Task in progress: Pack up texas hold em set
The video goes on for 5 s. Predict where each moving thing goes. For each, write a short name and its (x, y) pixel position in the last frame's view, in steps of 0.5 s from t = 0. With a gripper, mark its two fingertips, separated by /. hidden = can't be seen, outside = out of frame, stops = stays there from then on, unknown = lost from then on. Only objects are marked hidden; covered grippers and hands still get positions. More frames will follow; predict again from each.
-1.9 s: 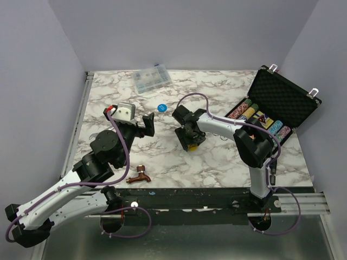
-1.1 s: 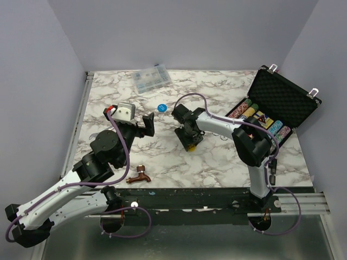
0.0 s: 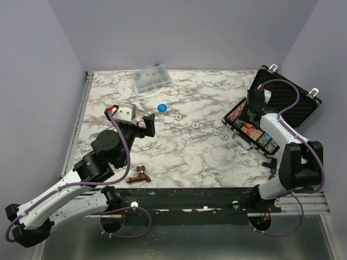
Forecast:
blue round button: (162, 108) (162, 108) (162, 108) (162, 108) (162, 108) (162, 108) (161, 110) (161, 136) (161, 142) stops
robot's right gripper: (244, 118)/(251, 121) (246, 125)/(252, 129) (245, 124)/(252, 128) (243, 117)/(255, 123) (192, 108)/(208, 109) (161, 102)/(174, 104) (149, 103)/(158, 104) (161, 140)/(167, 138) (153, 143)/(168, 138) (155, 144)/(168, 138) (157, 144)/(164, 141)

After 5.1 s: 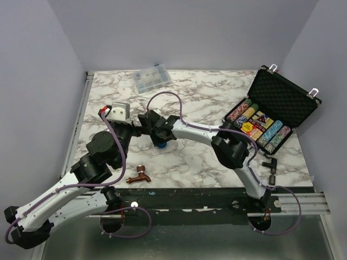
blue round button: (162, 144) (186, 156) (186, 156) (186, 156) (186, 156) (186, 156) (186, 156) (187, 155) (187, 154) (211, 134) (239, 125)
robot's left gripper: (125, 107)/(150, 111) (129, 108)/(153, 113) (129, 108)/(153, 113) (130, 109)/(154, 113) (131, 109)/(155, 114) stops
robot's right gripper: (158, 145)/(166, 142) (181, 157)/(190, 152) (182, 162)/(192, 156) (182, 161)/(193, 155) (182, 161)/(193, 155) (182, 160)/(193, 154) (183, 159)/(193, 154) (183, 158)/(191, 153) (184, 156)/(191, 152) (206, 135)/(215, 134) (242, 122)/(251, 124)

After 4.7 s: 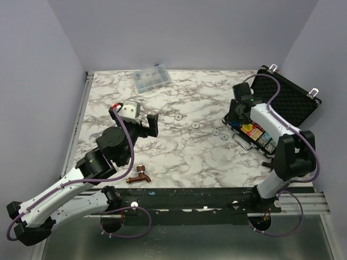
blue round button: (235, 124) (243, 125) (247, 126) stops
robot's right gripper: (231, 122)/(240, 123) (243, 124)/(252, 126) (245, 125)/(253, 127) (243, 126)/(253, 128) (235, 119)/(250, 122) (213, 130)/(228, 131) (214, 137)/(229, 137) (217, 136)/(230, 136) (220, 136)/(227, 136) (221, 134)/(227, 134) (218, 129)/(223, 129)

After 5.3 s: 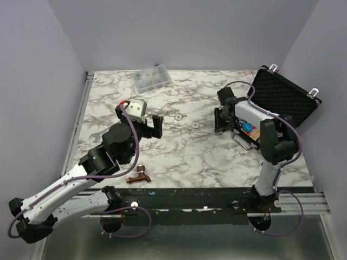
white poker chip: (219, 132) (217, 132) (217, 132) (217, 132) (217, 132) (217, 132) (216, 132) (215, 132) (213, 130) (201, 131) (195, 131)
white poker chip: (216, 132) (216, 132) (216, 132) (216, 132) (216, 132) (216, 132) (216, 132) (215, 132) (213, 130) (201, 131) (195, 132)
robot's left gripper: (139, 110)/(162, 116) (139, 110)/(163, 116) (139, 110)/(163, 116) (140, 110)/(163, 116) (140, 110)/(163, 117) (139, 110)/(162, 116) (139, 110)/(163, 116) (143, 110)/(166, 116) (147, 107)/(167, 109) (176, 126)/(183, 120) (182, 127)/(185, 122)
robot's right gripper: (217, 131)/(223, 131) (215, 130)/(221, 130) (212, 131)/(222, 131) (211, 132)/(224, 132) (211, 132)/(222, 132) (210, 132)/(220, 132) (210, 133)/(218, 132) (211, 132)/(217, 132) (211, 129)/(217, 129) (198, 131)/(204, 129) (192, 132)/(198, 130)

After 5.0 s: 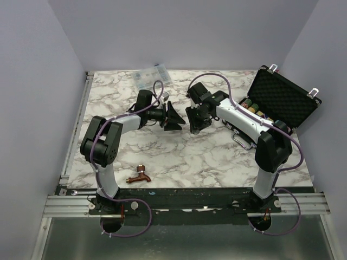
robot's left gripper: (182, 127)/(185, 122) (186, 128)/(189, 123) (190, 129)/(192, 125) (193, 130)/(193, 130) (193, 131)/(193, 130) (193, 128)/(193, 127) (193, 126)/(193, 126) (191, 129)/(193, 124) (177, 122)/(184, 118) (179, 127)/(186, 123) (180, 127)/(187, 123)
robot's right gripper: (192, 132)/(198, 130) (188, 130)/(194, 128) (189, 131)/(195, 129) (189, 132)/(195, 130) (187, 141)/(200, 139) (189, 132)/(192, 135) (192, 130)/(192, 131) (195, 130)/(195, 130) (225, 118)/(225, 118) (238, 121)/(238, 121) (236, 125)/(236, 125)

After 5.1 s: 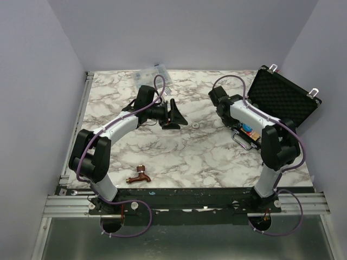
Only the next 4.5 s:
white poker chip: hidden hidden hidden hidden hidden (178, 117) hidden hidden hidden (191, 142)
robot's left gripper: (181, 127)/(187, 123) (182, 127)/(188, 123) (182, 127)/(188, 123) (182, 127)/(188, 123) (177, 125)/(185, 122) (158, 109)/(172, 108) (148, 89)/(165, 88) (143, 91)/(161, 92) (145, 91)/(162, 93) (149, 94)/(165, 95)
robot's right gripper: (236, 124)/(236, 124) (239, 125)/(239, 125) (238, 125)/(238, 125) (236, 125)/(239, 123) (220, 114)/(229, 115) (193, 125)/(205, 125) (174, 116)/(186, 114) (173, 117)/(180, 116) (178, 122)/(183, 121) (187, 142)/(194, 139)

